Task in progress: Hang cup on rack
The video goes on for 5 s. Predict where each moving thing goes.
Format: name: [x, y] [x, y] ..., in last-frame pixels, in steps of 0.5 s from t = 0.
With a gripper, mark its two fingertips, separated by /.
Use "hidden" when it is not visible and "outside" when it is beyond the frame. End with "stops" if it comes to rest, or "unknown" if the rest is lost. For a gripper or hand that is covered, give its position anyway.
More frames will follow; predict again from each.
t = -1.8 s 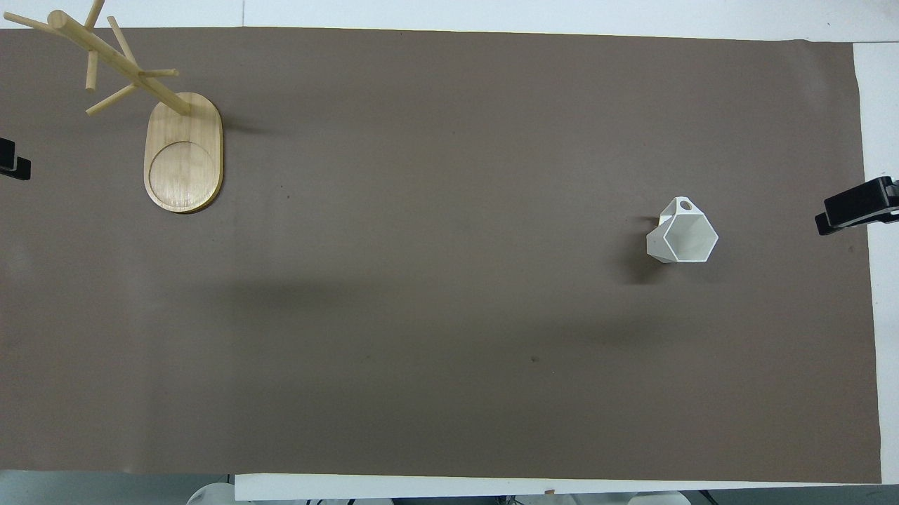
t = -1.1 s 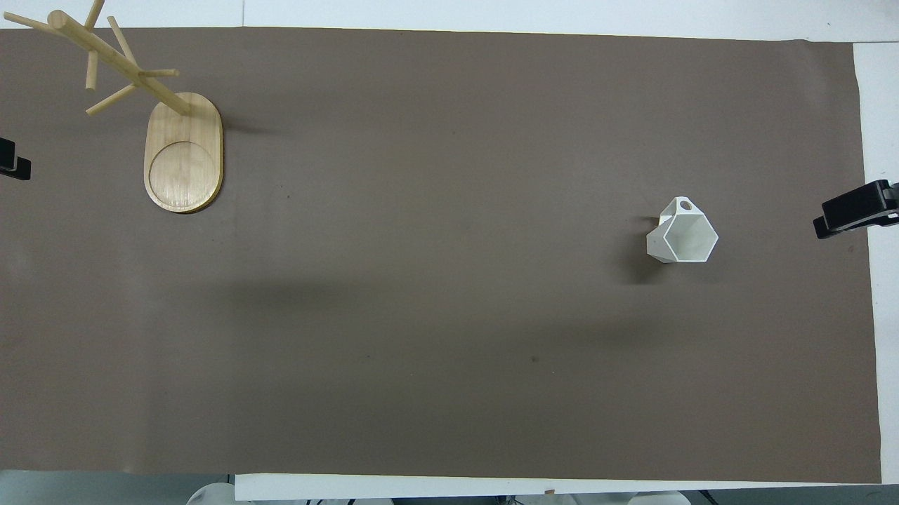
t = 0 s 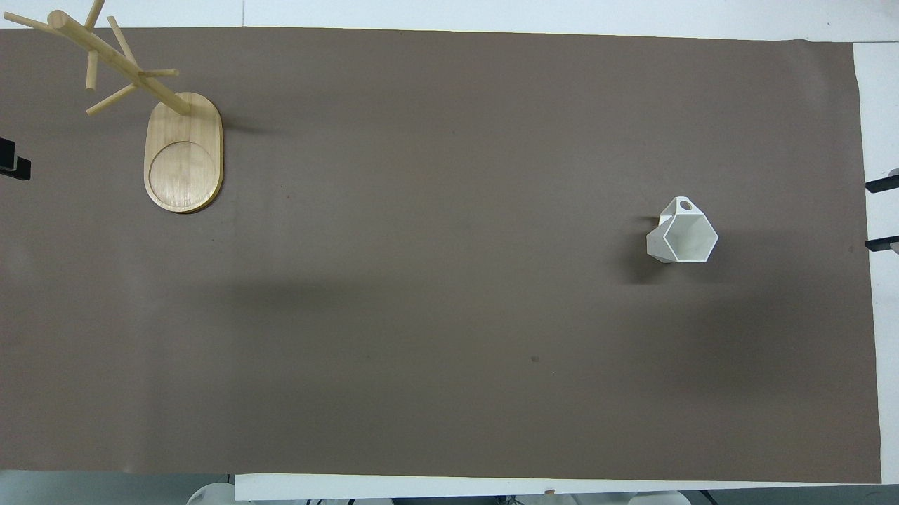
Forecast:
white hexagonal cup: [683, 233] [683, 233] [683, 233] [683, 233] [681, 233] [678, 234] [678, 234] [677, 238] [641, 224] [539, 195] [460, 198]
robot's left gripper: [23, 169]/outside [23, 169]/outside [23, 169]/outside [23, 169]/outside [23, 169]/outside [23, 169]/outside [23, 169]/outside [24, 170]/outside [24, 171]/outside [76, 172]/outside [271, 194]/[196, 216]
robot's right gripper: [876, 189]/[874, 243] [772, 224]/[780, 276] [718, 234]/[719, 285] [696, 228]/[697, 278] [682, 220]/[683, 271] [676, 213]/[675, 263] [667, 213]/[666, 263] [660, 222]/[659, 268] [629, 212]/[629, 254] [518, 182]/[517, 226] [444, 175]/[438, 221]

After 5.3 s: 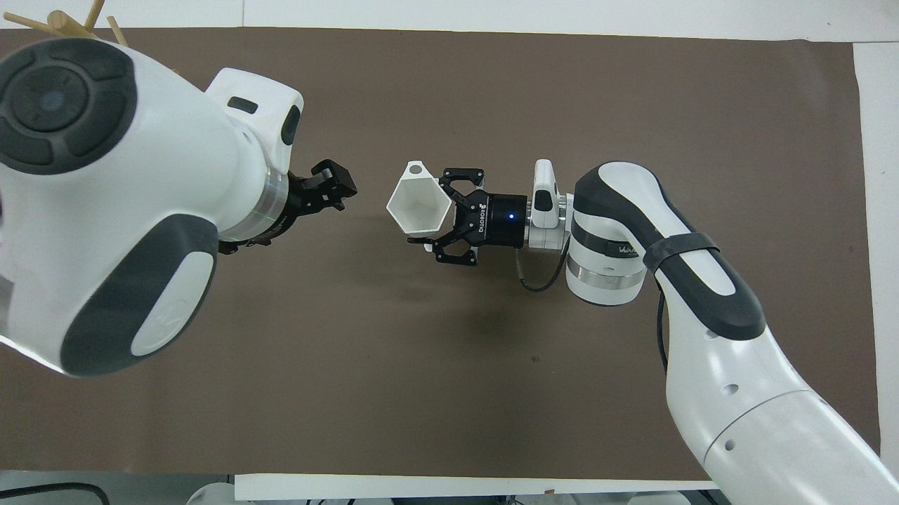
white hexagonal cup: [419, 202] [392, 203] [389, 201] [391, 195] [387, 182] [341, 145] [260, 91] [243, 110] [229, 112] [207, 98] [195, 93]
robot's left gripper: [334, 201]/[268, 233] [380, 206]/[327, 247] [382, 218]/[346, 246] [376, 217]/[372, 220] [373, 208]/[370, 210] [335, 168]/[333, 171] [244, 115]/[242, 118] [229, 140]/[228, 143] [221, 139]/[220, 142] [195, 127]/[193, 129] [186, 122]/[185, 124]
robot's right gripper: [414, 190]/[410, 236] [392, 188]/[385, 236] [391, 186]/[384, 234] [394, 180]/[386, 228] [404, 161]/[391, 220] [504, 135]/[498, 195] [661, 156]/[659, 212] [788, 165]/[763, 216] [869, 206]/[802, 227] [894, 248]/[812, 243] outside/[827, 241]

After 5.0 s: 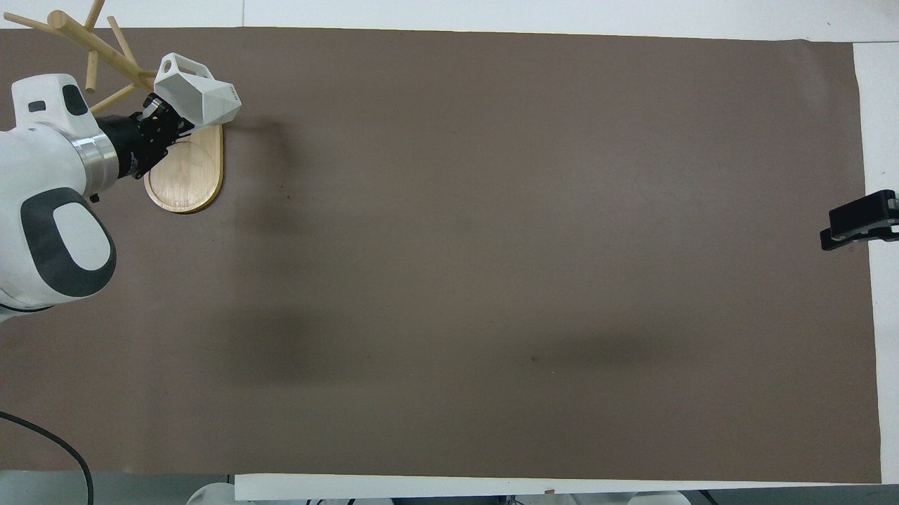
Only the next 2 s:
white hexagonal cup: [195, 93] [178, 97] [180, 84] [177, 94] [177, 97]
robot's left gripper: [186, 122]/[185, 124] [170, 124]/[169, 127] [170, 109]/[158, 143] [117, 110]/[87, 160] [47, 167]/outside

